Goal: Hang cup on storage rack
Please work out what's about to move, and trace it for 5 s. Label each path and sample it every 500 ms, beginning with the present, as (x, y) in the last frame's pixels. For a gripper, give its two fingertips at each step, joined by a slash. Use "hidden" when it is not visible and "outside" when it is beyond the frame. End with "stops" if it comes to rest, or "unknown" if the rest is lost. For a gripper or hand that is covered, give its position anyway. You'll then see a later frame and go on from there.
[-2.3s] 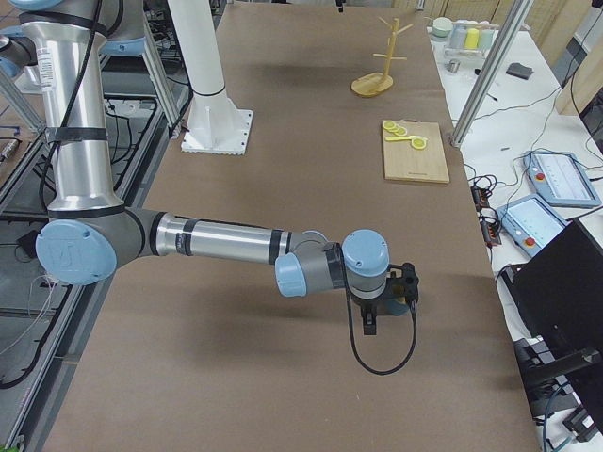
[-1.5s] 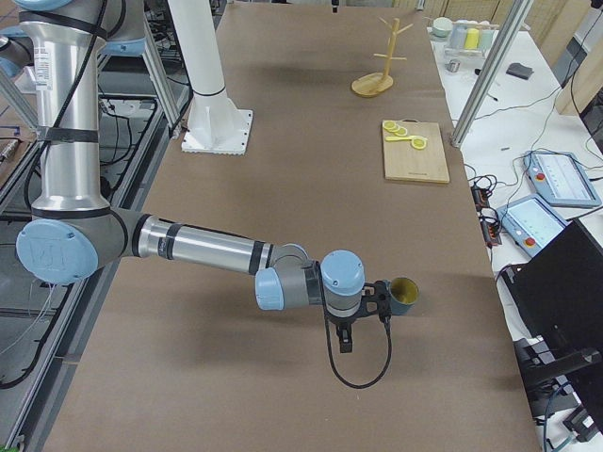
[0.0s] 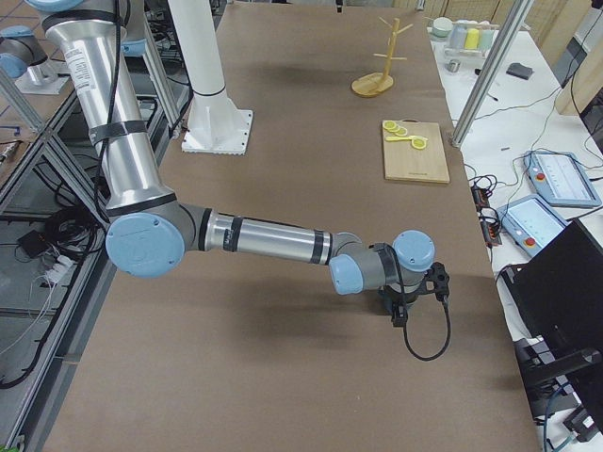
dark blue cup with yellow interior: (402, 296) (402, 296) (402, 296) (402, 296) (403, 275) (402, 254) (379, 204) (355, 154) (333, 118) (319, 119) (314, 121)
robot's right gripper: (391, 288)/(395, 320) (395, 284)/(398, 311) (395, 290)/(397, 314) (396, 296)/(397, 311) (398, 298)/(398, 300) (407, 257)/(407, 258) (390, 180)/(390, 181) (357, 140)/(357, 141) (325, 117)/(324, 118) (311, 120)/(310, 120) (308, 117)/(303, 120)

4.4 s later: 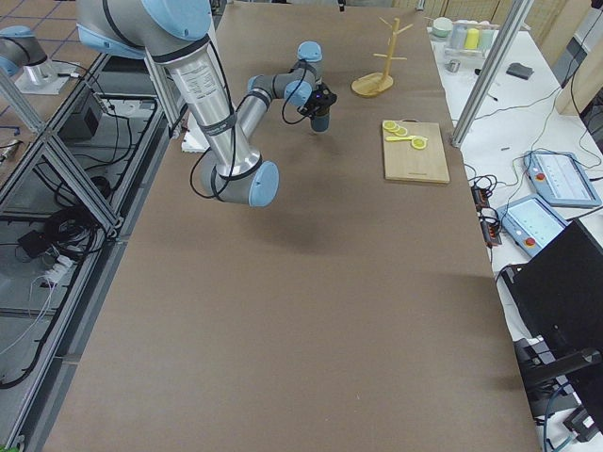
robot's left gripper: (343, 4)/(341, 10) (344, 4)/(342, 10) (350, 16)/(348, 20) (342, 39)/(336, 43) (326, 72)/(316, 77) (305, 92)/(294, 99) (300, 104)/(287, 110) (303, 107)/(288, 114) (310, 107)/(297, 115) (310, 113)/(300, 119) (308, 117)/(301, 121)
robot's right gripper: (313, 119)/(312, 119) (307, 119)/(303, 121) (327, 106)/(313, 117) (354, 132)/(338, 149) (365, 181)/(354, 202) (376, 217)/(371, 241) (379, 220)/(373, 245) stops

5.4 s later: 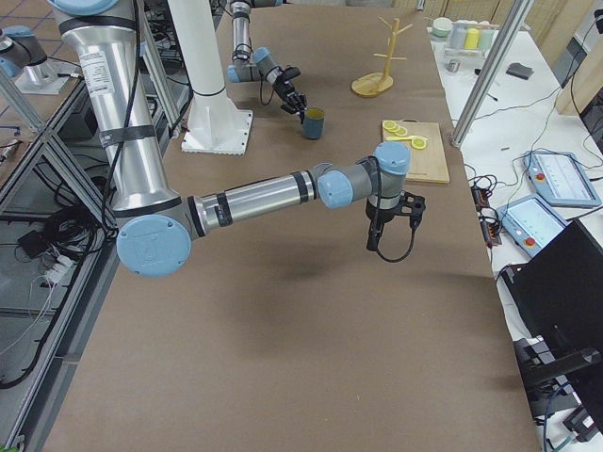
dark blue cup with yellow interior: (313, 123) (343, 96) (372, 69) (395, 47) (396, 42) (396, 38) (397, 36) (397, 36) (396, 37) (394, 41) (393, 42)
robot's left gripper: (307, 117)/(304, 119) (320, 105)/(317, 106) (357, 75)/(356, 73) (387, 42)/(389, 38) (392, 33)/(395, 28) (388, 31)/(391, 27) (388, 28)/(392, 24) (389, 29)/(392, 25) (387, 30)/(390, 26) (384, 32)/(390, 24) (372, 26)/(383, 11)

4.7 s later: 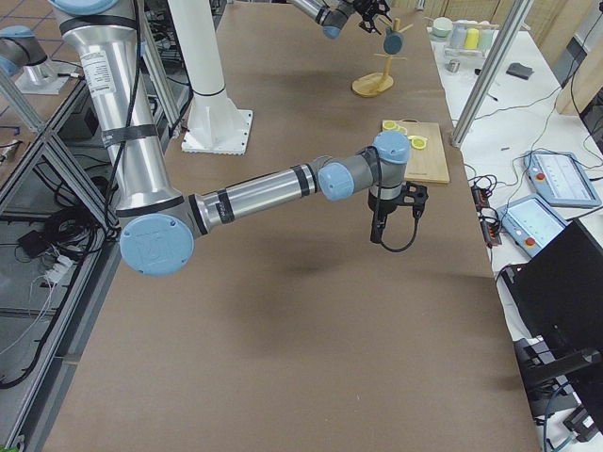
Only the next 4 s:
robot's left gripper: (380, 33)/(390, 21) (366, 20)/(378, 3) (360, 12)/outside (360, 7)/outside outside outside/(360, 1) (348, 3)/(348, 9) (335, 6)/(334, 11) (333, 1)/(332, 8)
robot's right gripper: (381, 217)/(376, 241) (382, 215)/(377, 240) (382, 215)/(377, 240) (385, 215)/(382, 240) (385, 235)/(385, 262) (374, 252)/(376, 281) (369, 254)/(371, 283) (361, 258)/(361, 288) (356, 262)/(356, 292)

